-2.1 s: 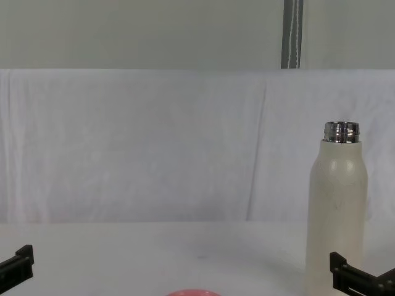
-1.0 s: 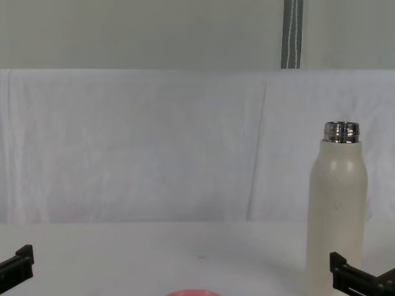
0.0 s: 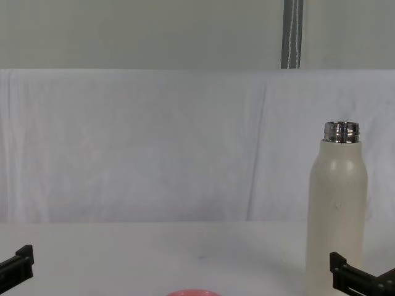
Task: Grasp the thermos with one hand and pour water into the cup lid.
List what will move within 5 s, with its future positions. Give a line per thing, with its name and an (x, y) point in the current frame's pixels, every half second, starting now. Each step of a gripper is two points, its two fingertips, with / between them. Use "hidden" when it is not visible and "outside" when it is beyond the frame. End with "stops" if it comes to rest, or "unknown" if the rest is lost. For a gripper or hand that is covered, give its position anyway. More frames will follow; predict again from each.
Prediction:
robot's right gripper: (332, 253)/outside (332, 253)/outside (332, 253)/outside (332, 253)/outside (334, 249)/outside (339, 234)/outside (331, 223)/(385, 222) (327, 228)/(378, 227) (320, 232)/(370, 231) (317, 239)/(366, 238) (315, 235)/(364, 234)

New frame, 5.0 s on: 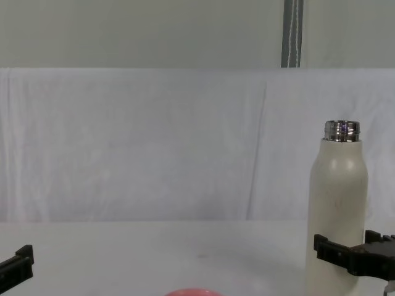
cream thermos bottle: (336, 215) (337, 215) (337, 215) (336, 215) (335, 215) (336, 212) (338, 207) (343, 200) (355, 192) (364, 185) (361, 185)
robot's right gripper: (315, 235)/(364, 234) (312, 230)/(360, 229) (304, 230)/(350, 228) (300, 231)/(346, 229) (301, 231)/(345, 229) (301, 231)/(345, 229) (301, 230)/(345, 229) (309, 215)/(353, 211) (322, 211)/(367, 202) (331, 211)/(377, 196) (335, 217)/(382, 188)

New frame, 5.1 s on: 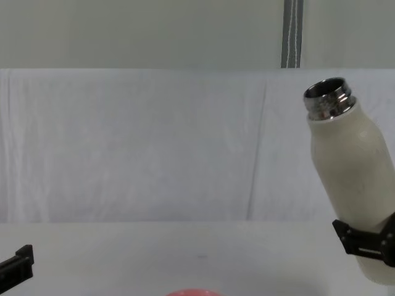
cream thermos bottle: (360, 184) (347, 200) (330, 217) (313, 231) (309, 231) (307, 229) (304, 231) (299, 235) (294, 241) (290, 244) (289, 243)
robot's right gripper: (334, 220)/(381, 187) (331, 242)/(375, 198) (324, 257)/(362, 203) (323, 268)/(353, 207) (324, 266)/(353, 206) (322, 261)/(348, 201) (321, 258)/(341, 197) (317, 259)/(335, 197) (313, 264)/(330, 201) (312, 263)/(326, 201) (310, 258)/(321, 196)

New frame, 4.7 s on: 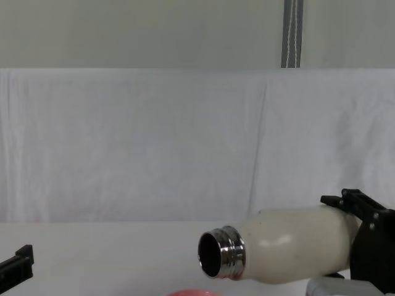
cream thermos bottle: (288, 245) (289, 241) (290, 238) (290, 236) (288, 231) (287, 227) (287, 228) stops
robot's right gripper: (310, 262)/(323, 199) (309, 256)/(320, 194) (309, 253)/(320, 191) (309, 252)/(319, 190) (306, 246)/(315, 185) (304, 240)/(313, 179) (305, 242)/(314, 181) stops

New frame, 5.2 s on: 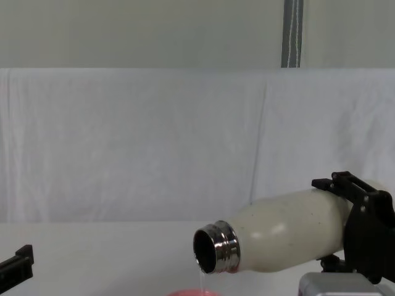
cream thermos bottle: (288, 231) (288, 231) (287, 231) (287, 231) (287, 232) (286, 233) (285, 221) (292, 187) (314, 169) (339, 153) (349, 156)
robot's right gripper: (305, 244)/(314, 183) (305, 245)/(313, 183) (305, 244)/(313, 182) (304, 244)/(312, 182) (304, 246)/(312, 184) (304, 248)/(313, 186) (301, 241)/(314, 179) (297, 224)/(323, 164) (300, 215)/(338, 167) (307, 190)/(351, 164) (312, 183)/(353, 171)

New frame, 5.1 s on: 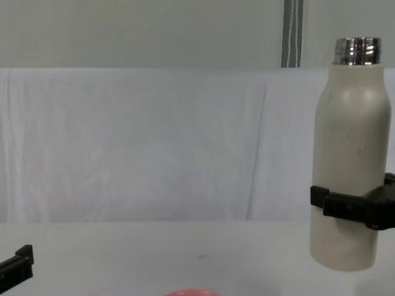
cream thermos bottle: (351, 158) (353, 176) (351, 187) (343, 189) (333, 189) (327, 196) (325, 203) (322, 207) (321, 211) stops
robot's right gripper: (311, 187)/(352, 176) (313, 204)/(355, 195) (317, 211)/(360, 202) (309, 209)/(352, 203) (299, 207)/(340, 203) (292, 213)/(333, 210) (294, 219)/(334, 216) (289, 222)/(329, 218) (290, 228)/(330, 222) stops

